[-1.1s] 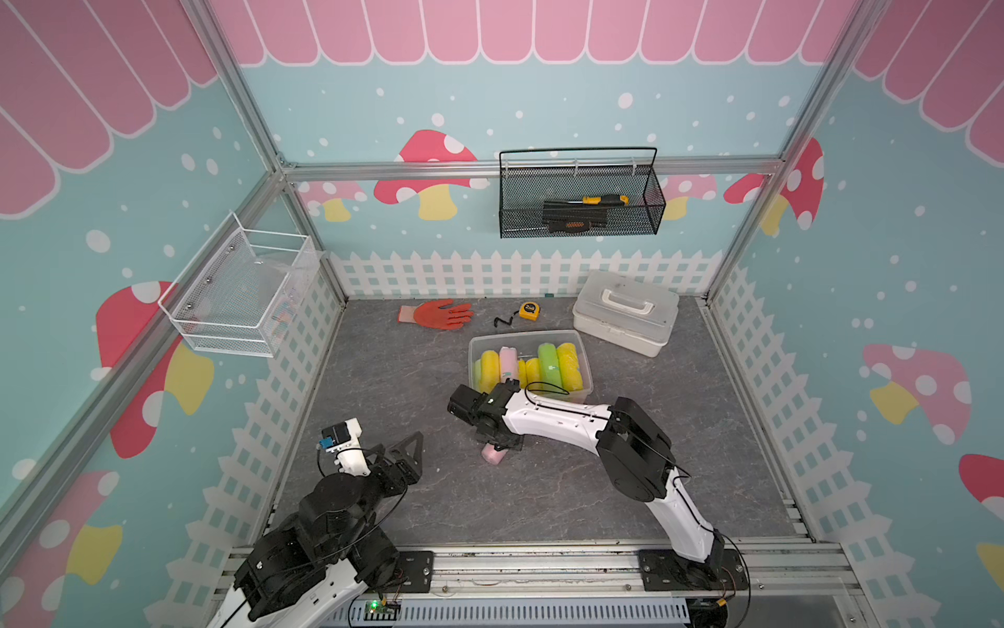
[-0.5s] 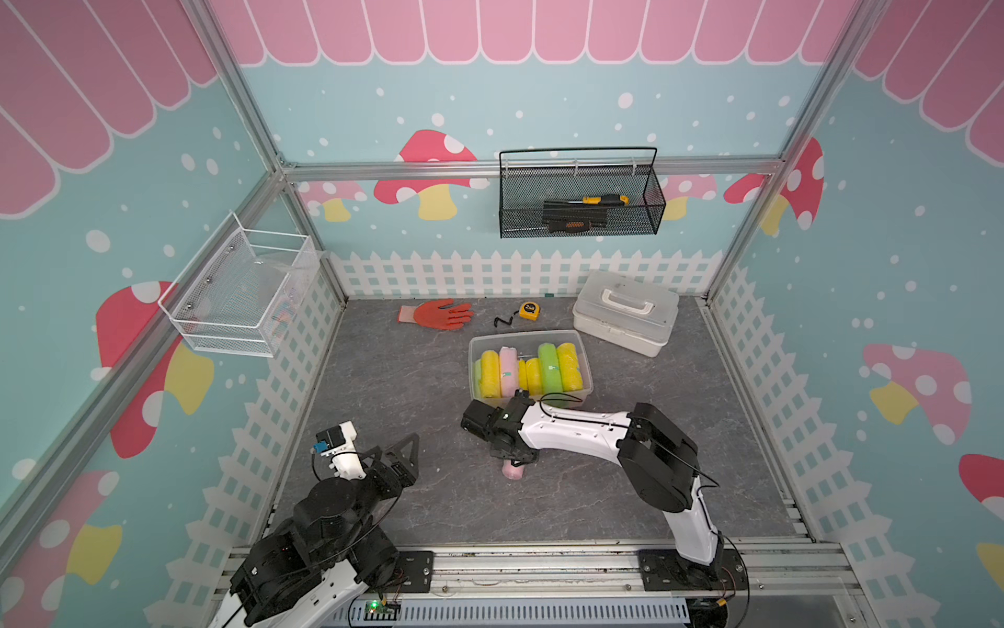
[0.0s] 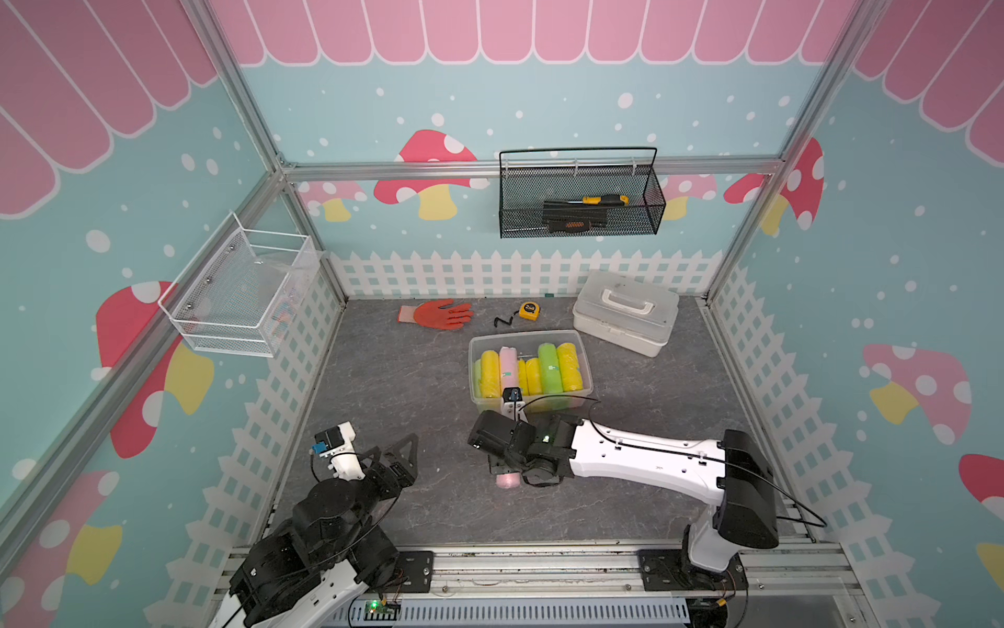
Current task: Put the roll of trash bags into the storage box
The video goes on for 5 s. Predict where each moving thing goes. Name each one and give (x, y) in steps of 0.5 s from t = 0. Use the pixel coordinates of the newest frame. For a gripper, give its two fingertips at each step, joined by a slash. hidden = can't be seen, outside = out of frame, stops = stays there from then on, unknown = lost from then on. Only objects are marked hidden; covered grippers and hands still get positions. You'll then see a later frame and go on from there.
pink trash bag roll: (508, 463) (515, 427) (521, 390) (528, 373) stops
robot's left gripper: (380, 449)/(415, 437) (410, 444)/(445, 436) (417, 442)/(451, 437) (417, 442)/(452, 437) (417, 442)/(452, 437) (416, 441)/(451, 436) (405, 426)/(446, 417) (372, 404)/(414, 385) (347, 395)/(376, 367) (363, 387)/(394, 366) (370, 370)/(405, 358)
robot's right gripper: (499, 450)/(514, 448) (507, 391)/(522, 385) (507, 362)/(519, 357) (520, 366)/(532, 363) (521, 372)/(533, 369) (517, 378)/(542, 372) (519, 357)/(548, 344) (568, 359)/(606, 343) (594, 354)/(635, 343) (643, 343)/(686, 348) (635, 359)/(677, 358)

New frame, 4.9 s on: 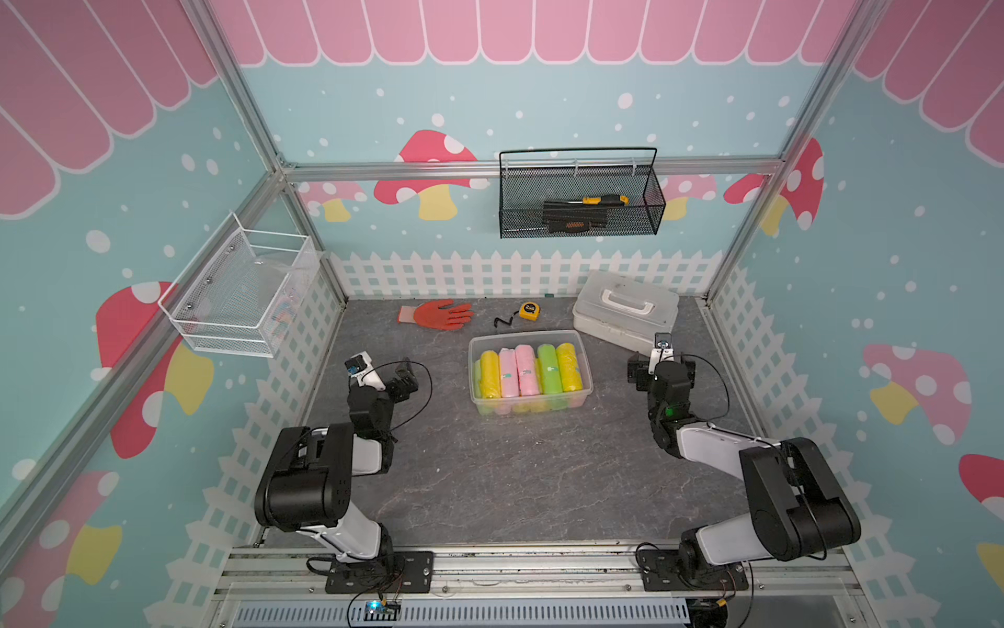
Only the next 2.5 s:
robot's left gripper: (374, 370)/(408, 359) (355, 378)/(394, 364) (375, 373)/(414, 363) stops
robot's right gripper: (638, 353)/(680, 354) (632, 351)/(674, 345) (631, 362)/(673, 357) (630, 377)/(671, 368) (630, 373)/(669, 363) (640, 385)/(679, 381)

